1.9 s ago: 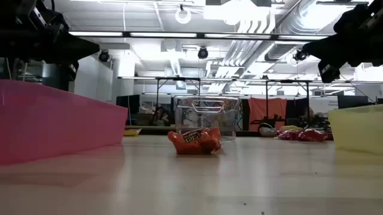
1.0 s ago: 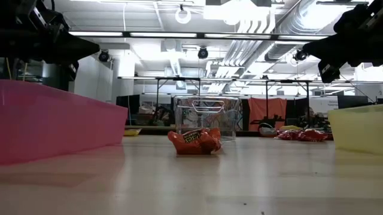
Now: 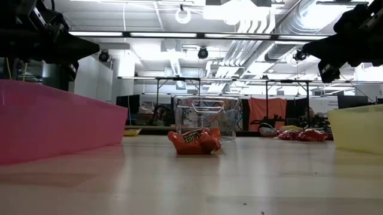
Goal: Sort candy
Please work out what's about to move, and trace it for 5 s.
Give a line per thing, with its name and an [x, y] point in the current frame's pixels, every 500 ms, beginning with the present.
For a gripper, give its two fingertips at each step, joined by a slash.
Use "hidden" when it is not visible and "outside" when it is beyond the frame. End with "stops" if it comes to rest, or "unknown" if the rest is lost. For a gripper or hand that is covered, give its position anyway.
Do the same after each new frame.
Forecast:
red candy packet: [312, 135] [312, 135] [312, 135] [312, 135] [312, 135] [312, 135] [312, 135] [312, 135] [297, 114] [279, 87] [256, 88]
robot's right gripper: [302, 50]/[302, 50] [302, 50]/[302, 50] [302, 50]/[302, 50] [302, 50]/[302, 50] [302, 50]/[302, 50] [306, 15]/[306, 15] [289, 60]/[297, 67] [303, 118]/[314, 119] [304, 138]/[312, 137] [296, 113]/[296, 114] [234, 48]/[234, 48]

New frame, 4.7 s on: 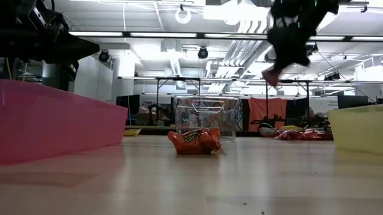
red candy packet: [271, 76] [245, 96] [220, 115] [199, 130] stops
red candy packet: hidden hidden hidden hidden hidden hidden hidden hidden [349, 14] [298, 36] [214, 73]
robot's right gripper: [271, 74]/[271, 74] [216, 59]/[216, 59] [202, 77]/[208, 82] [227, 60]/[231, 68] outside/[363, 26] outside outside outside outside [220, 24]/[220, 24] [201, 65]/[201, 65]

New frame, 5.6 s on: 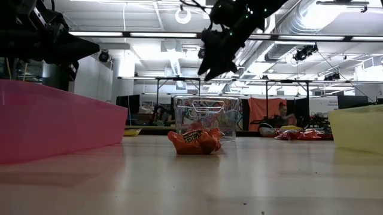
red candy packet: hidden hidden hidden hidden hidden hidden hidden [136, 56] [173, 52] [195, 88] [208, 125]
robot's left gripper: [100, 50]/[100, 49] [100, 48]/[100, 48] [99, 10]/[99, 8] [105, 38]/[112, 31] [79, 98]/[91, 98] [76, 122]/[85, 126] [79, 129]/[84, 131] [122, 76]/[122, 76] [176, 52]/[176, 52] [197, 75]/[201, 73] [189, 47]/[194, 37]
robot's right gripper: [199, 73]/[205, 79] [232, 27]/[235, 38] [244, 23]/[249, 40] [240, 26]/[246, 41] [245, 31]/[250, 46] [246, 29]/[250, 45] [246, 29]/[250, 45] [242, 23]/[246, 39] outside/[238, 11] stops

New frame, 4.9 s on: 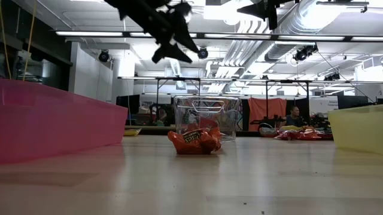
red candy packet: hidden hidden hidden hidden hidden hidden hidden hidden [164, 4] [179, 22] [198, 61]
robot's left gripper: [191, 59]/[197, 50] [167, 10]/outside [108, 2]/outside outside outside outside outside outside [161, 3]/[161, 3] [179, 14]/[179, 14] [197, 67]/[197, 67]
robot's right gripper: outside/[237, 10] outside/[234, 5] outside outside outside/[235, 8] outside/[236, 12] outside/[236, 12] outside/[235, 8] outside outside outside

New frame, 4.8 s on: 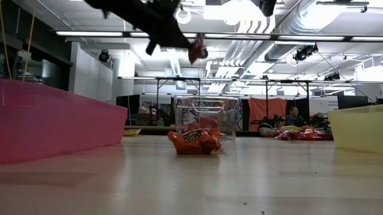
red candy packet: [196, 50] [202, 79] [195, 109] [190, 128] stops
red candy packet: [288, 135] [288, 135] [288, 135] [288, 135] [288, 135] [288, 135] [288, 135] [288, 134] [278, 111] [238, 27] hidden
robot's left gripper: [192, 51]/[192, 51] [199, 71]/[204, 68] [193, 51]/[201, 42] outside outside outside outside outside outside outside outside
robot's right gripper: outside outside outside outside outside/[241, 4] [269, 76]/[282, 78] [283, 119]/[296, 117] [285, 133]/[298, 133] [278, 118]/[279, 119] [236, 8]/[236, 8] outside

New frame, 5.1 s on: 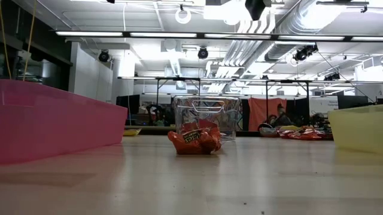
red candy packet: hidden [204, 50] [210, 108] [212, 122] stops
robot's left gripper: outside outside outside outside [92, 76]/[104, 78] [74, 111]/[88, 114] [72, 120]/[86, 123] [70, 124]/[83, 128] [78, 133]/[78, 133] [92, 109]/[92, 109] [88, 111]/[88, 111]
robot's right gripper: outside [208, 38]/[208, 38] [204, 75]/[208, 79] [204, 40]/[210, 53] [222, 4]/[227, 19] [223, 10]/[228, 24] [223, 14]/[228, 28] [223, 14]/[228, 28] [224, 16]/[229, 31] [224, 17]/[230, 31] [226, 25]/[233, 38]

